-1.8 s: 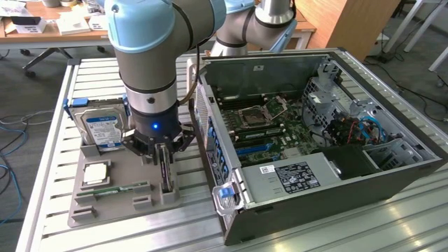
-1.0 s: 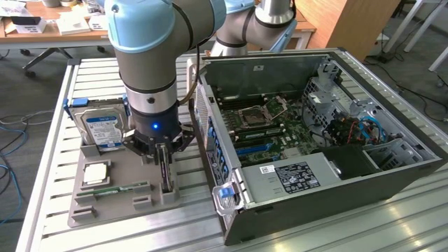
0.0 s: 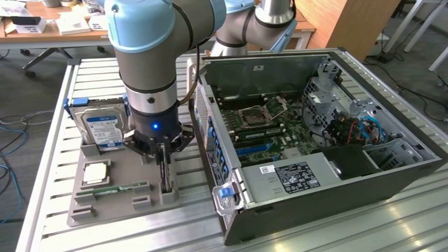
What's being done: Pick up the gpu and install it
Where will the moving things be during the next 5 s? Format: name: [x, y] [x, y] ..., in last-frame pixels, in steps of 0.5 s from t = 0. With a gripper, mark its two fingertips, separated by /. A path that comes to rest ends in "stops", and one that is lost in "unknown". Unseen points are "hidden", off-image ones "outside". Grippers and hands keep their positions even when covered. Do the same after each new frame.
graphics card: [165, 168] [165, 168] [165, 167] [165, 166] [164, 163] [164, 160] [163, 158] [163, 154] [162, 150] [161, 145] [160, 139]
gripper: [168, 160]/[161, 161] [168, 160]/[161, 161] [168, 160]/[161, 161] [168, 158]/[160, 159] [168, 156]/[160, 157] [168, 154]/[159, 155] [167, 151]/[159, 152] [167, 148]/[158, 149] [166, 143]/[158, 144] [165, 138]/[157, 139] [165, 133]/[156, 134]

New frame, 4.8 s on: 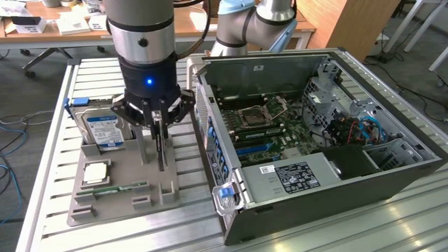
graphics card: [160, 141] [159, 135] [158, 127] [157, 117] [155, 108] [155, 101] [154, 96] [156, 94] [160, 93] [164, 93] [170, 92]
gripper: [165, 135]/[156, 136] [164, 129]/[155, 130] [163, 121]/[154, 122] [162, 112]/[152, 113] [161, 103]/[151, 104] [160, 97]/[149, 97] [160, 92]/[149, 93] [159, 91]/[149, 92] [161, 91]/[150, 91] [166, 90]/[155, 91] [174, 89]/[164, 90]

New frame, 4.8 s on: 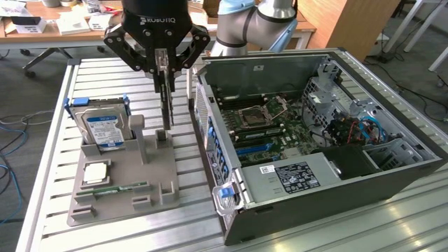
graphics card: [166, 92] [177, 92] [188, 91] [201, 90] [214, 88] [227, 87] [240, 86] [252, 85] [264, 83] [275, 82] [284, 81]
gripper: [171, 90]/[160, 90] [180, 89]/[170, 89] [191, 87]/[181, 88] [203, 86]/[193, 87] [215, 85]/[205, 85] [227, 83]/[217, 84] [239, 82]/[230, 83] [251, 81]/[242, 81] [263, 79]/[254, 80] [274, 78]/[266, 79] [285, 77]/[277, 77]

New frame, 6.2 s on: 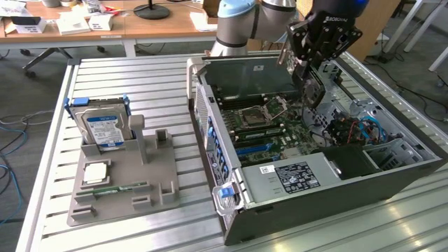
graphics card: [307, 77] [314, 75] [317, 74] [320, 73] [322, 72] stops
gripper: [309, 74]/[302, 75] [319, 73]/[312, 73] [323, 73]/[316, 73] [324, 72]/[316, 73] [327, 72]/[320, 73] stops

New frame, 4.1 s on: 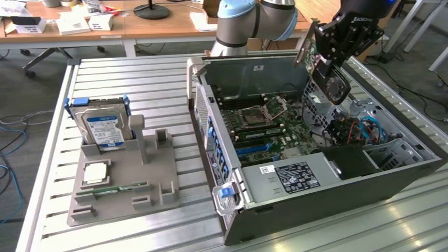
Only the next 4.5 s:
graphics card: [326, 71] [325, 71] [324, 71] [323, 71] [321, 71] [320, 71] stops

